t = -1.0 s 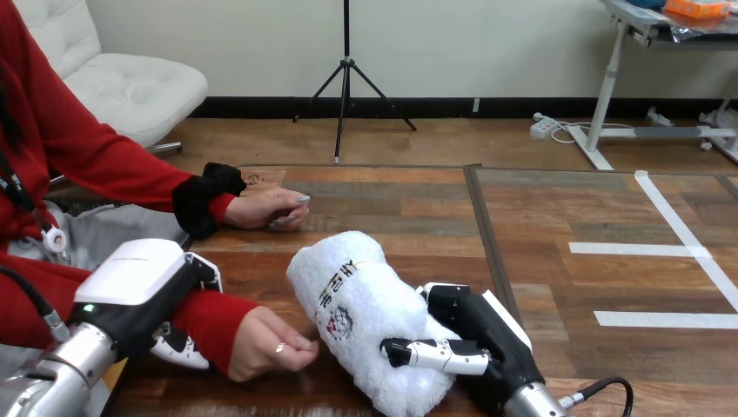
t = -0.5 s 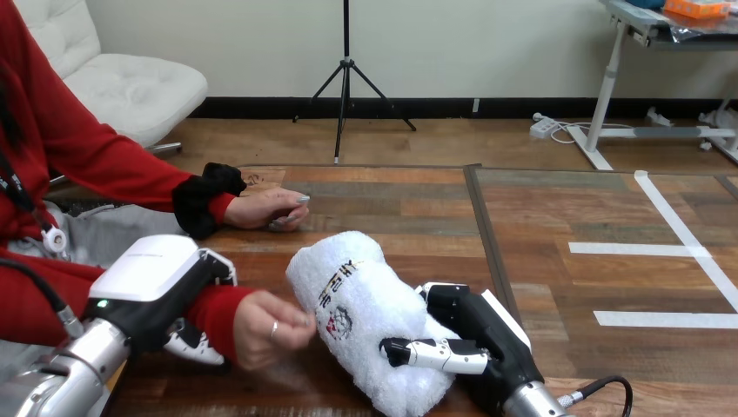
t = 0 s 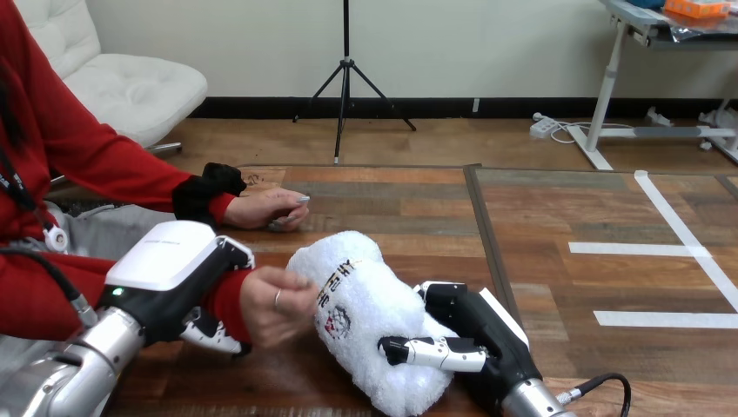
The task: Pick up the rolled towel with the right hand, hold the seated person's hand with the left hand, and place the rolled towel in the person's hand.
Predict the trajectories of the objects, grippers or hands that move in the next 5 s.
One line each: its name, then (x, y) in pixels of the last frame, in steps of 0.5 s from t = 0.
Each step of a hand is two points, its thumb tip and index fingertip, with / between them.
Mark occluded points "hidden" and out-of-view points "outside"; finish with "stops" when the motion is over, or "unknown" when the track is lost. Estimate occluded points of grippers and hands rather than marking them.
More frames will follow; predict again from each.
white rolled towel: (369, 320) (368, 319) (369, 310) (371, 295) (378, 278) (388, 280) (398, 299) (406, 314) (408, 319) stops
left robot hand: (247, 349)/(256, 287) (266, 341)/(274, 276) (283, 328)/(291, 261) (298, 312)/(307, 241) (309, 298)/(317, 224) (313, 297)/(319, 222) (313, 307)/(319, 231) (311, 314)/(318, 238) stops
right robot hand: (379, 348)/(386, 306) (377, 346)/(384, 304) (376, 338)/(383, 295) (376, 325)/(385, 279) (381, 311)/(392, 259) (390, 317)/(401, 259) (396, 337)/(408, 276) (402, 354)/(415, 289) (402, 360)/(416, 291) stops
human hand on the right: (314, 282)/(319, 294) (331, 259)/(334, 268) (345, 240)/(348, 250) (358, 218)/(362, 229) (368, 195)/(377, 206) (373, 188)/(391, 202) (374, 190)/(400, 213) (373, 188)/(409, 222) (376, 192)/(412, 226) (381, 206)/(411, 226) (377, 214)/(413, 227)

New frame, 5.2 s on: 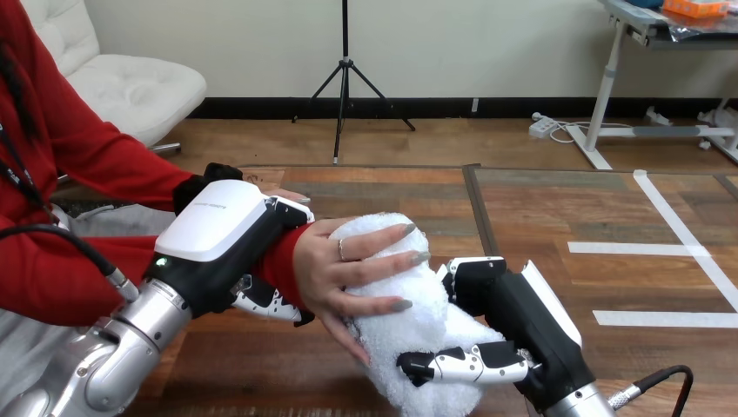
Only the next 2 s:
white rolled towel: (408, 320) (408, 317) (408, 306) (409, 296) (410, 285)
left robot hand: (309, 317)/(317, 242) (311, 313)/(319, 238) (316, 308)/(323, 230) (329, 302)/(334, 196) (341, 296)/(346, 162)
right robot hand: (399, 363)/(413, 289) (399, 359)/(414, 286) (405, 346)/(419, 280) (416, 326)/(424, 270) (428, 307)/(429, 261)
human hand on the right: (375, 218)/(414, 227) (376, 214)/(412, 221) (378, 204)/(412, 208) (376, 192)/(407, 195) (373, 181)/(403, 182)

